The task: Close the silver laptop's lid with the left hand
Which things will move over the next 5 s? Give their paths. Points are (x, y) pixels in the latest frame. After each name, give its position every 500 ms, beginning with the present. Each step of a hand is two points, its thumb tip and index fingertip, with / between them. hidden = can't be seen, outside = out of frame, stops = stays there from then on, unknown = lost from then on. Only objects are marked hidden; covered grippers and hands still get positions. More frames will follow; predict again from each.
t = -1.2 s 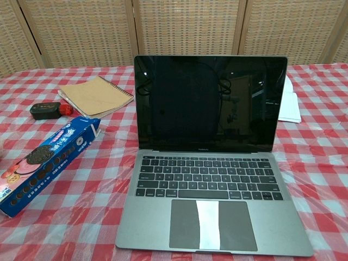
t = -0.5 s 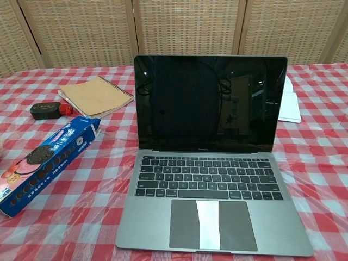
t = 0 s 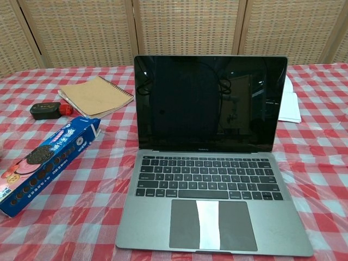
silver laptop: (212, 158) (212, 158) (212, 158) (212, 158) (212, 158) (212, 158) (212, 158) (212, 160) (213, 164) (213, 173) (214, 185)
five-fingered robot hand: outside outside (97, 0)/(122, 0) (151, 5)/(180, 21) (183, 16)/(204, 42) (201, 28)/(217, 57) (206, 29)/(218, 63) (211, 29)/(221, 68) (213, 42)/(223, 82) (211, 60)/(220, 100) (208, 78)/(217, 120)

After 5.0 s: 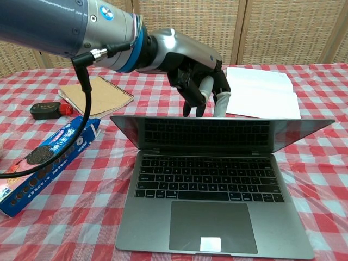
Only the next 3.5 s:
silver laptop: (214, 185) (214, 199) (214, 203) stops
five-fingered robot hand: (208, 78)/(217, 120) (201, 110)/(208, 153) (193, 139)/(199, 182) (188, 158)/(191, 199) (181, 167)/(184, 207) (176, 157)/(189, 175) (172, 134)/(202, 117) (43, 108)/(71, 31)

